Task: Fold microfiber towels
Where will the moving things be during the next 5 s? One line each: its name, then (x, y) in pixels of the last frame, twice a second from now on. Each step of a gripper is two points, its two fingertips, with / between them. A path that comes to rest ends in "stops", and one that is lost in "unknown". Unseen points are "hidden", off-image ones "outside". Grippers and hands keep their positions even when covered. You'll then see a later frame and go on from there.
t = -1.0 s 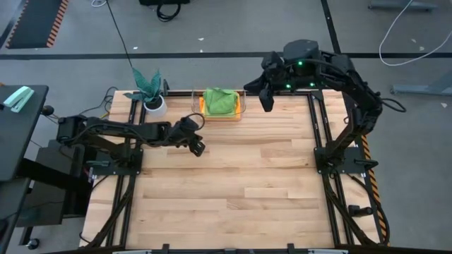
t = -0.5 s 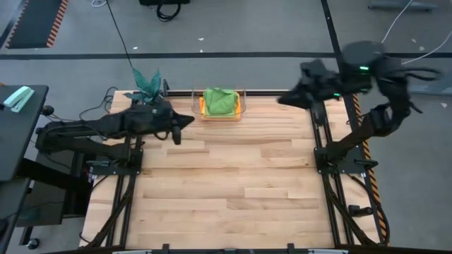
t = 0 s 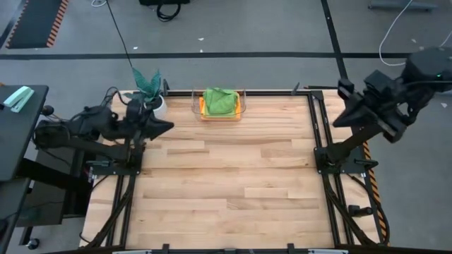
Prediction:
robot's left gripper: (175, 124)/(175, 125) (164, 127)/(164, 128) (170, 146)/(169, 147) (160, 149)/(158, 151) (157, 151)/(156, 152) (161, 156)/(160, 157) (166, 151)/(166, 152) (176, 144)/(176, 145) stops
robot's right gripper: (333, 127)/(332, 125) (339, 128)/(338, 127) (315, 146)/(314, 145) (316, 149)/(315, 149) (314, 148)/(313, 148) (309, 145)/(308, 145) (300, 145)/(300, 145) (281, 141)/(281, 141) (278, 136)/(278, 135) stops

